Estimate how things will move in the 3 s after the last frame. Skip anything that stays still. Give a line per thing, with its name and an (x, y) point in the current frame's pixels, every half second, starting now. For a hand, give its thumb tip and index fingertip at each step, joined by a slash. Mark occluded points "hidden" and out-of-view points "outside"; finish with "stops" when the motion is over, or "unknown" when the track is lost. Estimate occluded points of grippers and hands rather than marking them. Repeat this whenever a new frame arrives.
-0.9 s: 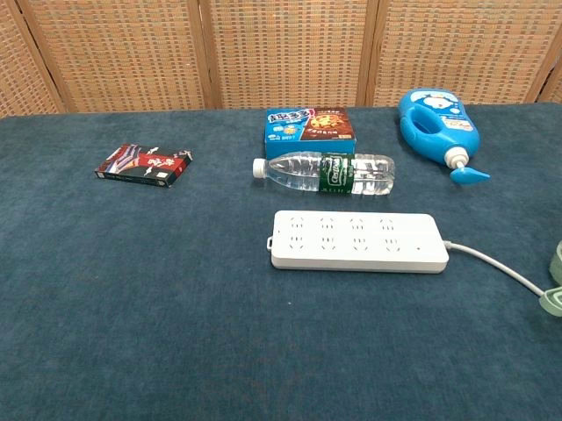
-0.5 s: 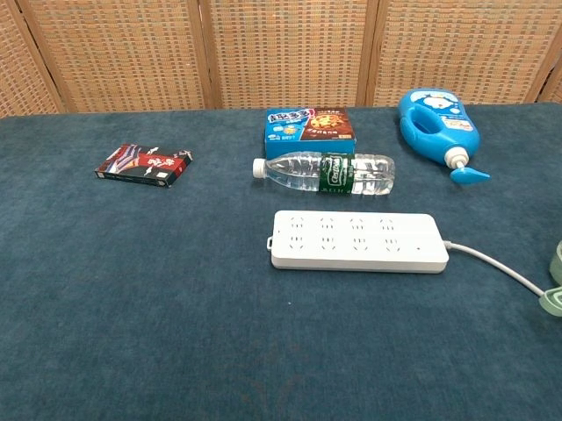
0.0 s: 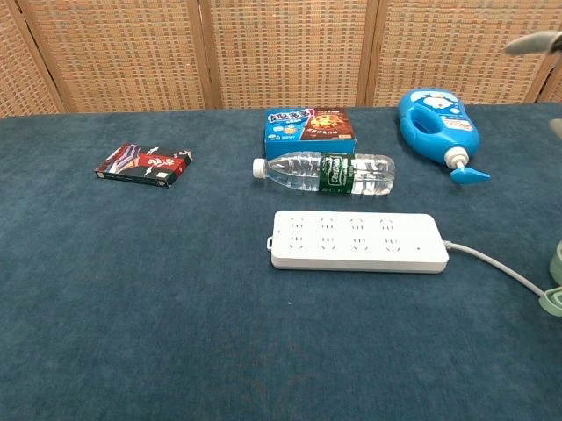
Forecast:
five-fingered robot hand: (551, 123)/(507, 49) (458, 176)/(398, 151) (455, 198)/(408, 194) (454, 214)/(414, 222) (452, 223)/(416, 233) (448, 225)/(413, 237) (446, 225)/(413, 236)

